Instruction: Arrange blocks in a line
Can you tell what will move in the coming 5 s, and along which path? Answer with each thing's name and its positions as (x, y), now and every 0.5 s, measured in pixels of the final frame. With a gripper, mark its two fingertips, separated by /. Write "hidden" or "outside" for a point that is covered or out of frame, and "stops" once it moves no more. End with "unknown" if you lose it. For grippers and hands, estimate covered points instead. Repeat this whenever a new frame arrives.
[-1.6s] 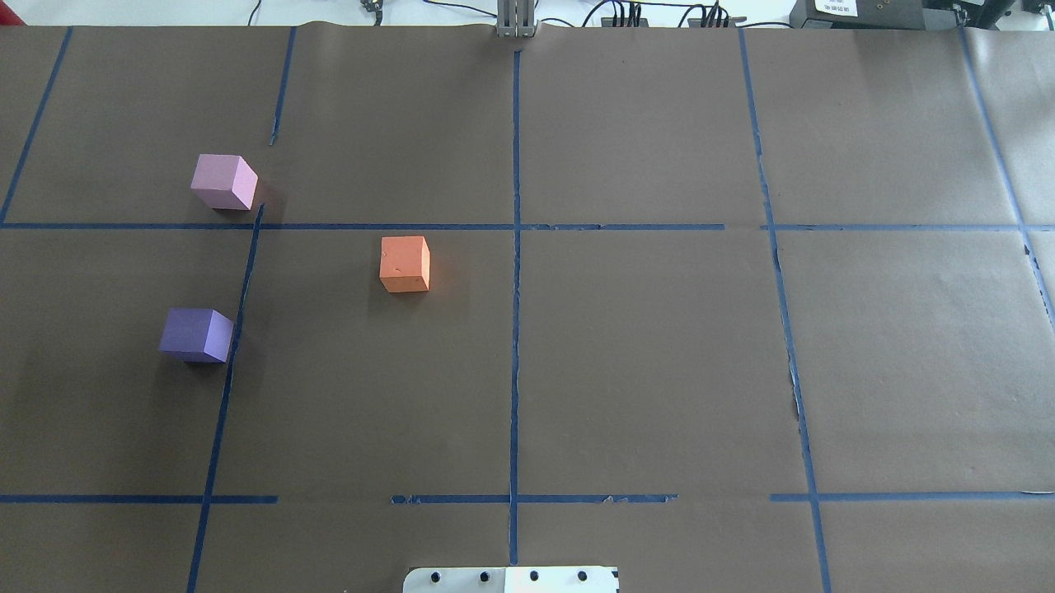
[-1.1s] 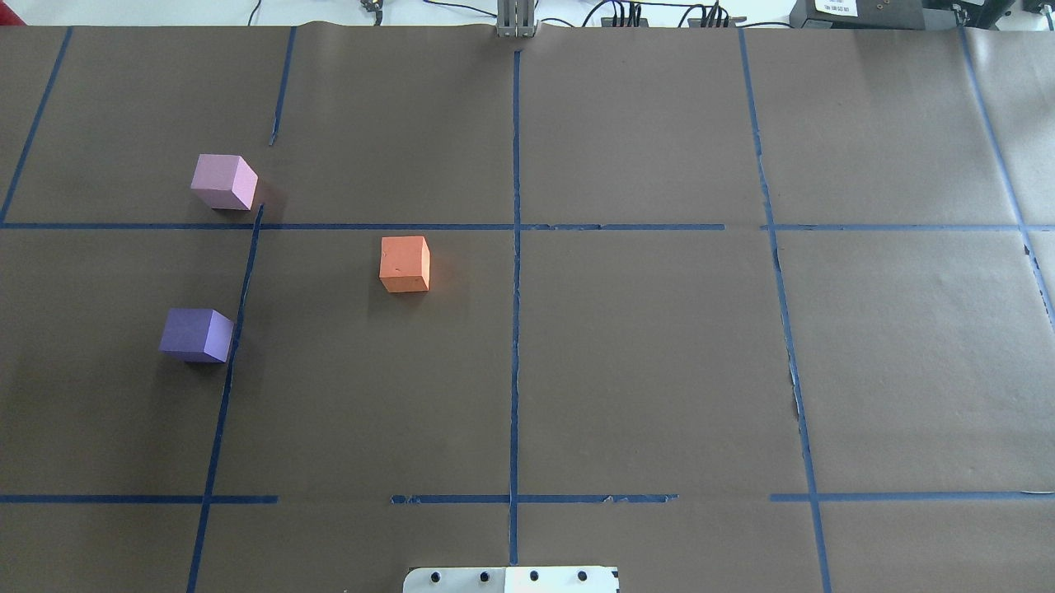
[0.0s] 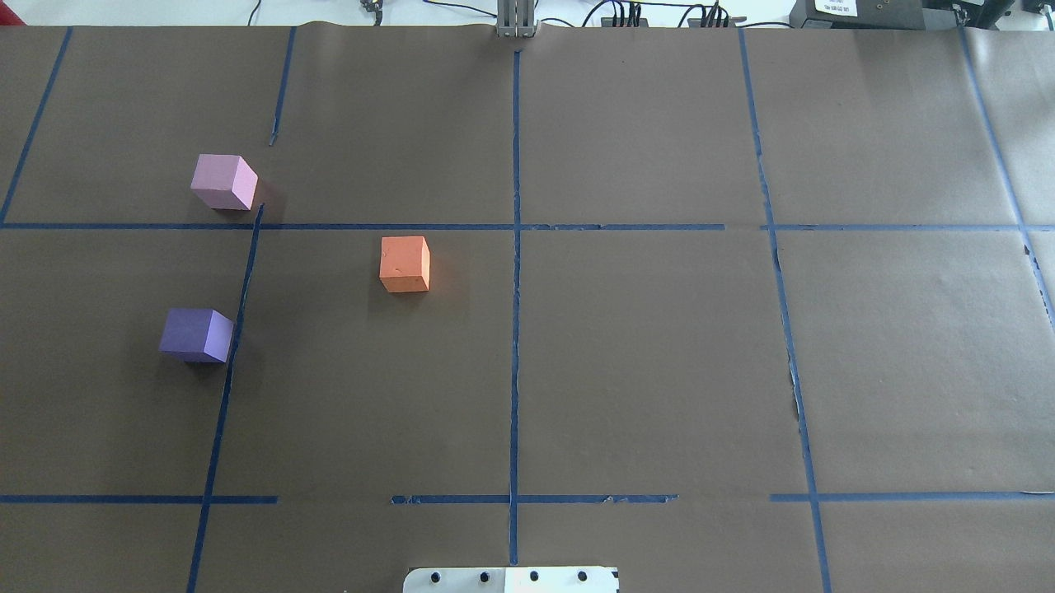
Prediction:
black robot gripper: outside outside (246, 188)/(316, 189) (287, 216)/(357, 217) (315, 237)/(386, 237) (337, 247)/(405, 247) (353, 247)/(421, 247) (365, 251)/(434, 250) (371, 264)/(438, 261) stops

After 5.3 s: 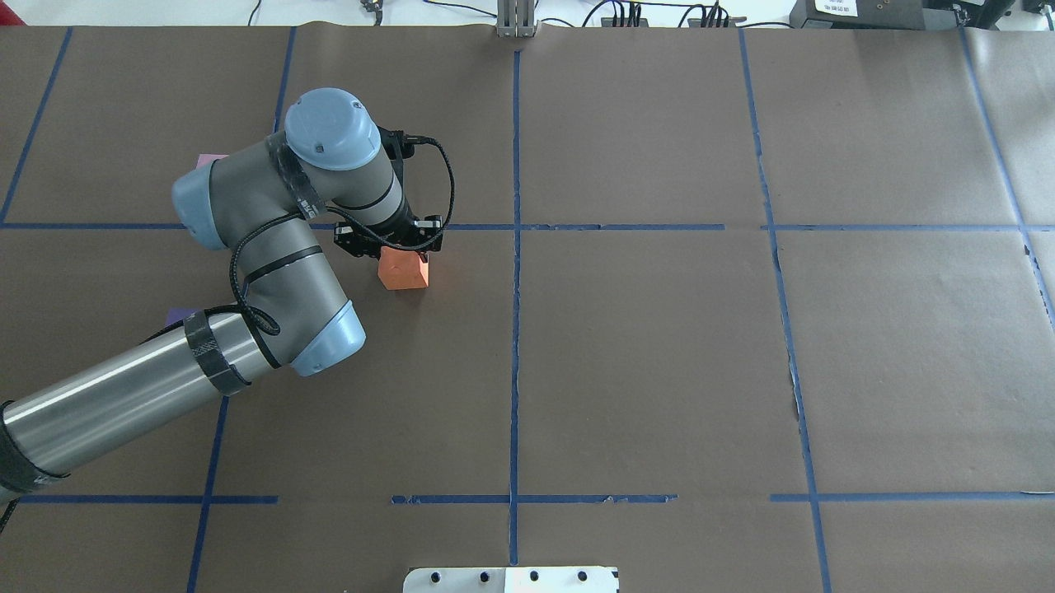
orange block: (402, 260) (325, 216) (245, 212) (200, 233) (193, 245) (198, 246) (202, 250) (209, 255) stops
black robot gripper: (376, 259)/(427, 259) (294, 209)/(348, 211) (214, 204)/(269, 209) (169, 227)/(223, 232) (162, 241)/(214, 245) (167, 241)/(220, 246) (171, 245)/(224, 250) (178, 250)/(231, 255) (178, 252)/(231, 257) (178, 254)/(231, 259) (164, 246)/(233, 246)

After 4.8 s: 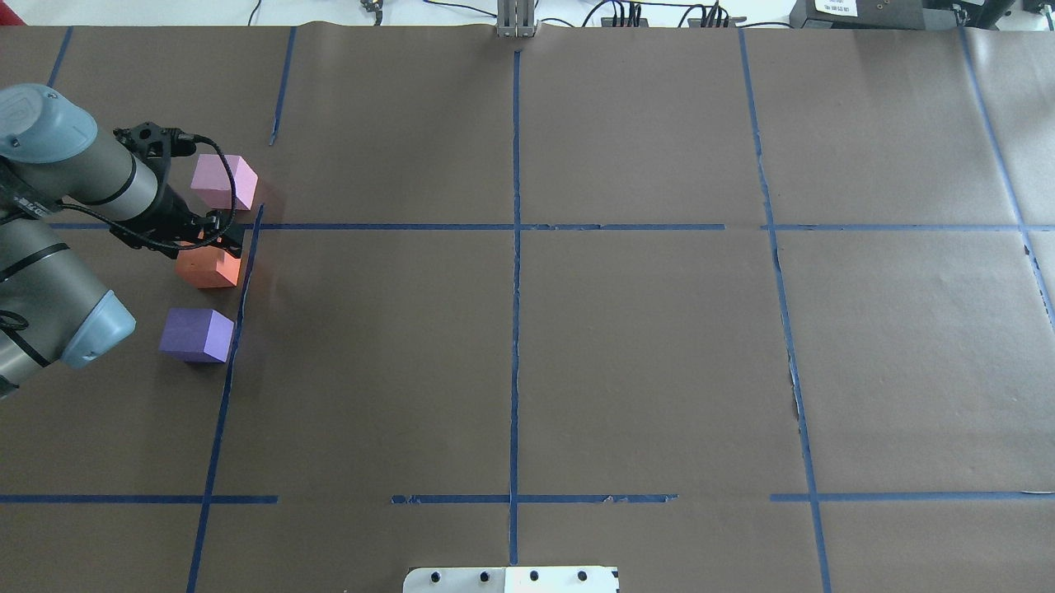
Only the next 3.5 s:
black robot gripper: (171, 255)/(239, 255) (153, 233)/(223, 232) (134, 211)/(207, 209) (25, 182)/(54, 180) outside outside outside outside

